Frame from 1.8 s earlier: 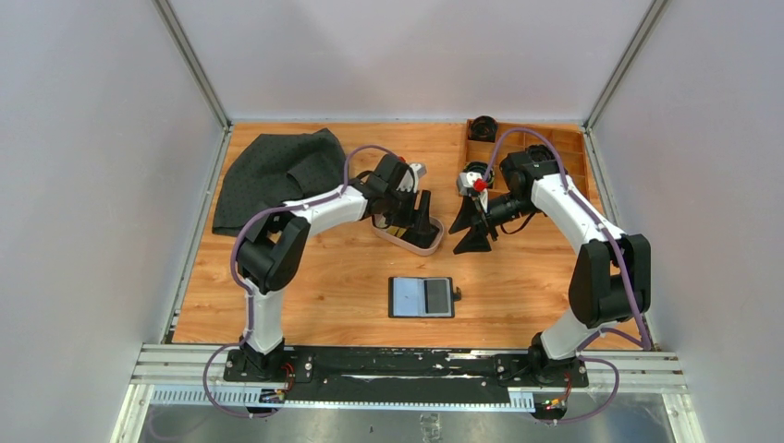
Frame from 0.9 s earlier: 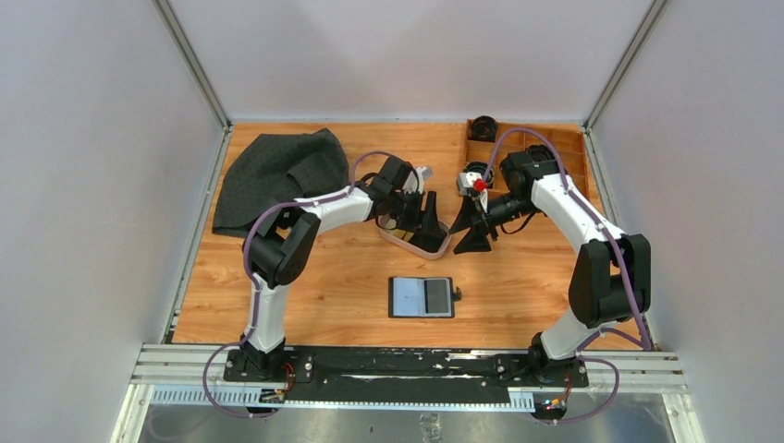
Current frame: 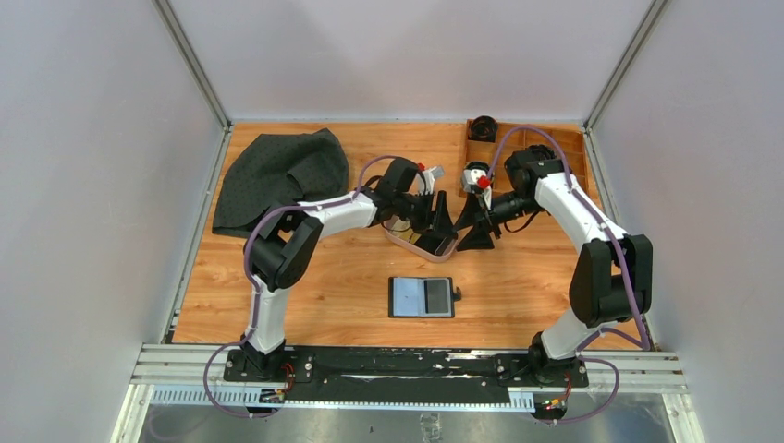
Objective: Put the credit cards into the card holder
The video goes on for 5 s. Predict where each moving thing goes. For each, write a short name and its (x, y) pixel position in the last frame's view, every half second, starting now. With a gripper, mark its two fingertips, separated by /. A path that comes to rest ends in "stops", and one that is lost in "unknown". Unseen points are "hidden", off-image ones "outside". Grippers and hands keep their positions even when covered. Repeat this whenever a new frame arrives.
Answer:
black credit card: (428, 241) (428, 240) (428, 240) (431, 236) (428, 235) (413, 243) (407, 258) (416, 262) (426, 263) (435, 263) (442, 258)
robot's left gripper: (446, 237)/(457, 237) (440, 238)/(449, 239) (441, 238)/(445, 239) (441, 240)/(441, 240) (434, 220)/(434, 220) (411, 238)/(411, 238) (398, 260)/(398, 260) (419, 269)/(419, 269) (428, 268)/(428, 268) (389, 241)/(408, 256) (403, 252)/(414, 257)
robot's right gripper: (456, 248)/(453, 231) (457, 247)/(454, 230) (458, 247)/(454, 230) (458, 247)/(454, 231) (460, 246)/(456, 229) (462, 260)/(458, 235) (458, 266)/(452, 244) (446, 261)/(443, 250) (438, 259)/(438, 259) (442, 258)/(442, 258) (457, 246)/(457, 246)

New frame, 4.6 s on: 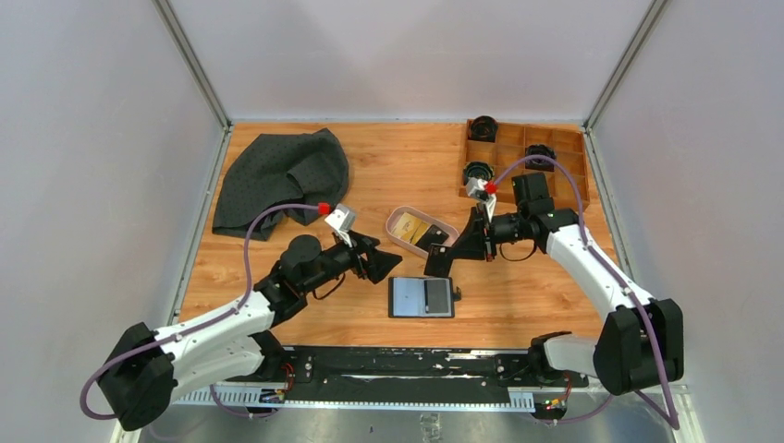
black credit card: (439, 261) (443, 257) (448, 253) (449, 255) (445, 266) (443, 270) (439, 277) (435, 283) (432, 289) stops
black credit card: (432, 240) (436, 231) (440, 222) (442, 215) stops
pink oval tray: (421, 234) (426, 226) (430, 219) (432, 213) stops
robot's left gripper: (380, 241)/(401, 255) (409, 255)/(416, 257) (419, 254)/(422, 255) (440, 222)/(444, 222) (384, 236)/(393, 239) (349, 251)/(372, 257) (356, 271)/(376, 274) (367, 292)/(384, 294) (373, 307)/(390, 308) (383, 305)/(397, 305) (391, 302)/(399, 302)
robot's right gripper: (446, 254)/(446, 254) (458, 246)/(458, 246) (458, 247)/(458, 247) (459, 244)/(459, 244) (453, 258)/(453, 258) (451, 264)/(451, 264) (441, 274)/(441, 274) (437, 282)/(437, 282) stops

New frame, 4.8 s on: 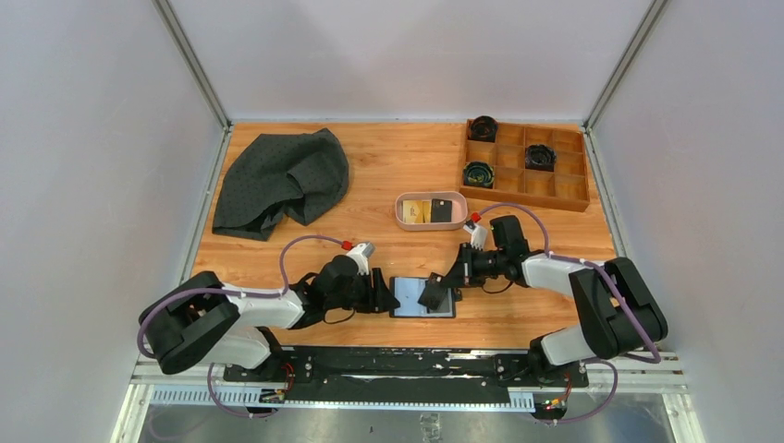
robot's left gripper: (389, 303)/(399, 303) (393, 301)/(400, 301) (394, 301)/(401, 301) (397, 299)/(403, 299) (394, 299)/(402, 299) (386, 299)/(394, 300) (388, 296)/(396, 298) (385, 291)/(393, 293) (368, 283)/(380, 286) (348, 278)/(374, 285) (352, 288)/(377, 295)
robot's right gripper: (440, 285)/(440, 285) (438, 289)/(438, 289) (437, 294)/(437, 294) (431, 292)/(431, 292) (425, 293)/(428, 294) (423, 290)/(430, 291) (426, 290)/(434, 288) (433, 288)/(442, 282) (444, 287)/(445, 271) (453, 298)/(444, 284) (443, 297)/(439, 294)

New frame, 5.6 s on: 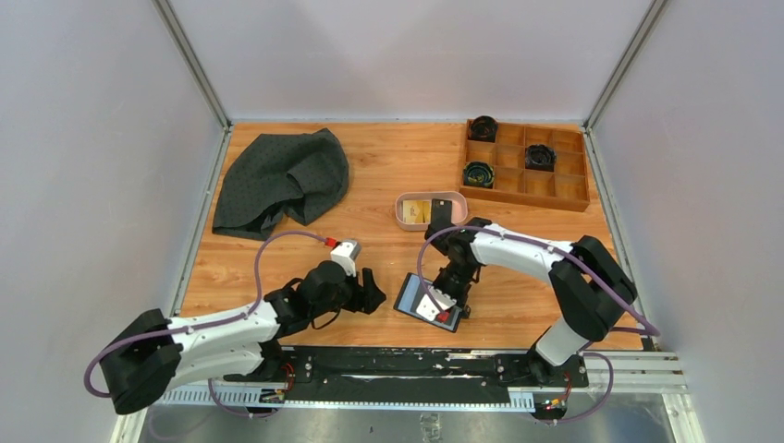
robot's left gripper: (365, 290)/(385, 295) (378, 289)/(395, 294) (387, 287)/(402, 291) (388, 286)/(403, 291) (379, 283)/(398, 289) (385, 286)/(401, 291) (392, 289)/(405, 293) (392, 279)/(408, 284) (374, 273)/(397, 278) (388, 283)/(400, 285) (392, 286)/(403, 288)
robot's right gripper: (442, 305)/(442, 305) (438, 304)/(438, 304) (430, 300)/(430, 300) (422, 292)/(422, 292) (425, 290)/(425, 290) (423, 295)/(423, 295) (422, 296)/(422, 296) (431, 275)/(431, 275) (425, 272)/(425, 272) (421, 281)/(421, 281) (422, 292)/(422, 292)

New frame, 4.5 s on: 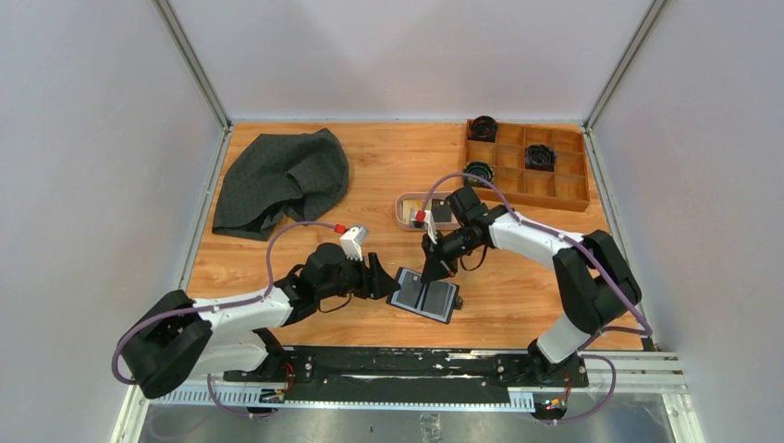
robot's left gripper: (388, 283)/(400, 285) (392, 287)/(403, 288) (395, 288)/(405, 290) (395, 289)/(406, 291) (396, 290)/(407, 292) (400, 290)/(409, 292) (402, 289)/(411, 291) (409, 285)/(413, 286) (413, 288)/(416, 288) (403, 289)/(415, 289) (400, 289)/(412, 290)

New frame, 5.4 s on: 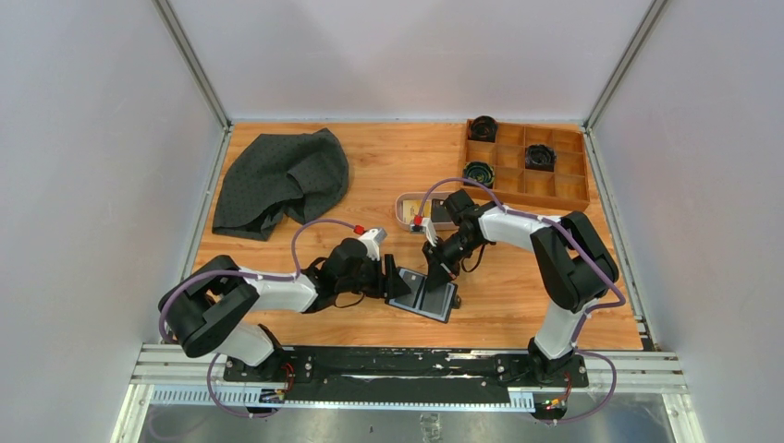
robot's left gripper: (397, 288)/(410, 289) (395, 287)/(409, 289) (397, 290)/(409, 291) (403, 288)/(414, 290) (410, 290)/(420, 292) (419, 294)/(430, 297) (424, 294)/(434, 296) (425, 293)/(435, 294) (420, 289)/(430, 291) (415, 290)/(426, 293) (416, 293)/(427, 296)
robot's right gripper: (427, 289)/(427, 289) (427, 289)/(427, 289) (427, 288)/(427, 288) (427, 288)/(427, 288) (427, 285)/(427, 285) (430, 276)/(430, 276) (438, 269)/(439, 268) (441, 271)/(441, 271) (442, 279)/(442, 278) (444, 299)/(443, 297) (437, 295)/(437, 294)

